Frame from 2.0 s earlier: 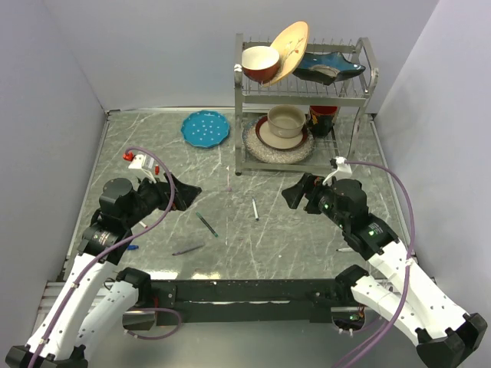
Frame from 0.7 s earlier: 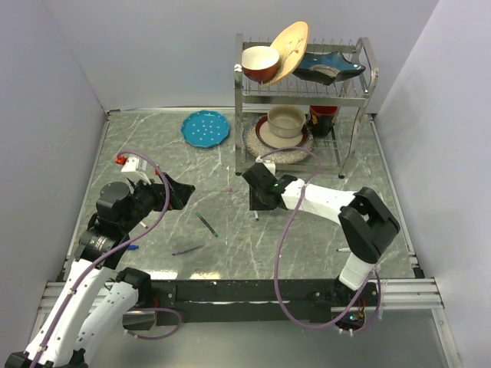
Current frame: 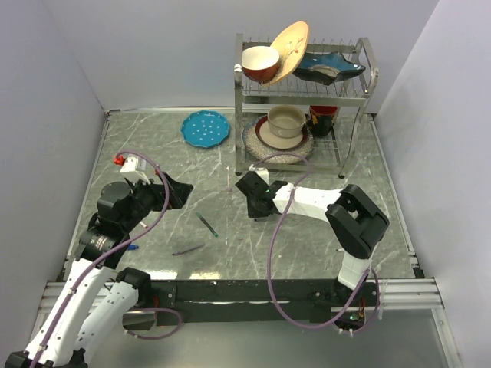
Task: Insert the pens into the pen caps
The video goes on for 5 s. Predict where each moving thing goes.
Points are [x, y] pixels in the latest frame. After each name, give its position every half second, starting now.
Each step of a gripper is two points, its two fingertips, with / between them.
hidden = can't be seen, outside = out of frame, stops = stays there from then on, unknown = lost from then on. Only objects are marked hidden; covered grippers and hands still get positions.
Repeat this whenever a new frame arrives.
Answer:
robot's left gripper: [168, 186]/[191, 185] [171, 194]/[192, 189] [182, 195]/[199, 187] [191, 193]/[207, 185] [200, 196]/[214, 189] [198, 191]/[213, 183] [194, 192]/[211, 184] [194, 191]/[211, 183] [214, 197]/[229, 191] [239, 201]/[252, 197] [259, 201]/[259, 201]

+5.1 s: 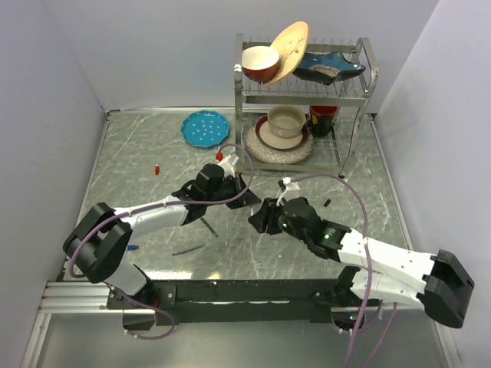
white pen with blue tip: [252, 212] [255, 211] [259, 209] [263, 207] [267, 206] [268, 207] [269, 208] [270, 207] [270, 208] [270, 208] [265, 209]
robot's left gripper: [259, 201]/[260, 201] [265, 200]/[265, 200] [264, 202]/[265, 203] [233, 183]/[248, 171] [159, 202]/[164, 180] [135, 225]/[135, 223] [121, 246]/[121, 243] [129, 251]/[129, 238] [131, 255]/[130, 244] [129, 252]/[129, 248] [131, 240]/[131, 240]
robot's right gripper: [249, 219]/[259, 217] [246, 219]/[252, 218] [246, 218]/[246, 218] [253, 216]/[254, 216] [259, 214]/[260, 214] [260, 215]/[261, 215] [261, 216]/[262, 216] [262, 215]/[263, 215] [263, 215]/[264, 215] [263, 216]/[264, 216] [259, 216]/[260, 215]

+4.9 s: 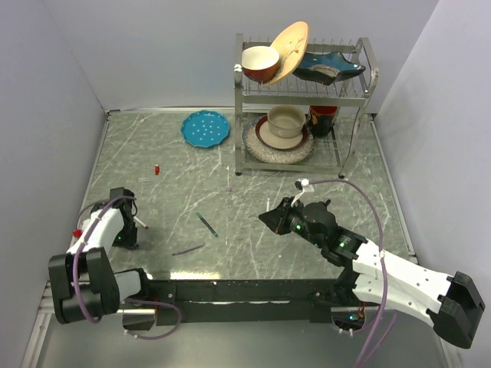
white pen with blue tip: [268, 208] [251, 215] [230, 227] [220, 225] [216, 221] [215, 218] [215, 218] [215, 220] [215, 221] stops
blue pen cap: hidden [179, 192] [205, 193] [209, 197] [209, 198] [209, 199] [210, 202] [211, 207] [211, 208] [211, 211] [210, 215]
robot's left gripper: [130, 246]/[130, 246] [176, 190]/[177, 189] [206, 188]/[206, 188] [209, 194]/[209, 194] [209, 194]/[209, 194] [209, 195]/[209, 195] [210, 198]/[210, 198] [212, 205]/[212, 205] [211, 205]/[213, 208] [211, 197]/[213, 201] [212, 206]/[212, 206]
robot's right gripper: [261, 216]/[262, 215] [244, 225]/[245, 224] [225, 241]/[225, 240] [215, 237]/[215, 236] [210, 233]/[211, 232] [210, 232]/[211, 231] [210, 231]/[210, 230] [211, 232]/[211, 231] [211, 233]/[211, 232] [210, 235]/[211, 234] [213, 237]/[214, 236]

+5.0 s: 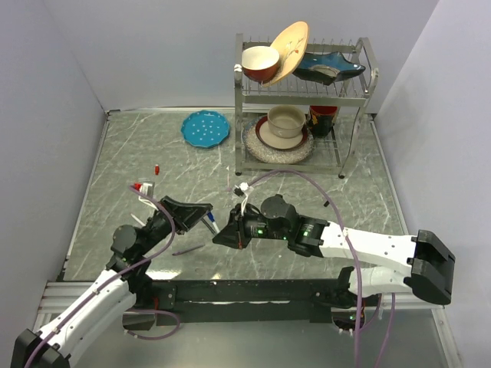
white pen with blue tip: [214, 225] [217, 217] [224, 215] [237, 217] [242, 226] [243, 229] stops
blue pen cap: [210, 215] [212, 208] [220, 205] [235, 204] [241, 212] [244, 217] stops
white pen with black tip: hidden [352, 249] [352, 249] hidden hidden hidden hidden [352, 249] [352, 249] [352, 249] [346, 242]
robot's left gripper: [211, 206]/[211, 206] [212, 200]/[212, 200] [219, 197]/[219, 197] [237, 189]/[237, 189] [241, 205]/[243, 205] [231, 210]/[245, 208] [206, 184]/[231, 180] [179, 191]/[205, 187] [177, 194]/[203, 192] stops
robot's right gripper: [214, 237]/[214, 236] [215, 228]/[216, 227] [222, 227]/[223, 226] [245, 233]/[257, 225] [263, 227]/[277, 222] [269, 223]/[286, 222] [292, 213]/[309, 222] [341, 216]/[348, 232] [349, 234]/[353, 249] [349, 237]/[352, 251] [344, 234]/[345, 236]

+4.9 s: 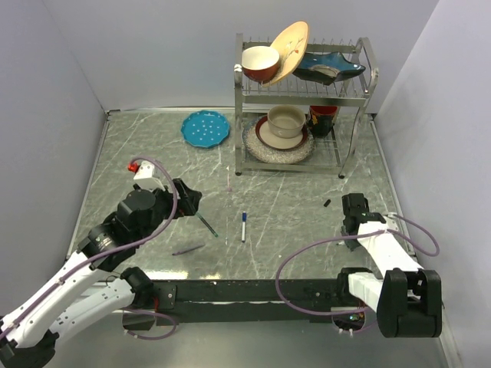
white pen with black tip: [353, 243] [312, 235] [271, 227] [261, 231] [260, 233] [261, 217] [260, 192] [254, 186] [253, 191] [257, 202] [256, 210]
robot's left gripper: [173, 194]/[200, 192] [188, 195]/[211, 197] [227, 195]/[243, 201] [248, 204]/[254, 220] [252, 220]/[254, 226] [256, 212]/[256, 213] [246, 188]/[247, 189] [246, 187]/[246, 188] [246, 194]/[246, 195] [242, 186]/[251, 204] [252, 210]/[256, 223]
robot's right gripper: [349, 240]/[350, 242] [310, 213]/[312, 214] [264, 227]/[265, 226] [261, 233]/[262, 232] [260, 236]/[261, 235] [261, 229]/[270, 221] [271, 195]/[275, 208] [263, 183]/[264, 199] [259, 182]/[259, 182] [264, 186]/[265, 186] [253, 196]/[254, 195]

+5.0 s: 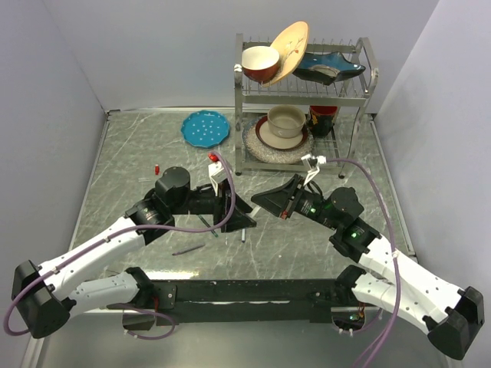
white pen with black tip: [255, 210] [253, 208] [238, 196] [226, 189] stops
robot's left gripper: [252, 210]/[256, 223] [255, 214]/[255, 215] [238, 203]/[239, 204] [226, 199]/[227, 199] stops
robot's right gripper: [252, 197]/[253, 196] [253, 200]/[258, 195] [303, 174]/[315, 181] [333, 197]/[341, 205] [328, 194]/[335, 199] [320, 194]/[327, 198] [301, 199]/[309, 202] [313, 189]/[318, 197] [324, 192]/[328, 204] [322, 200]/[325, 211] [324, 207]/[324, 208]

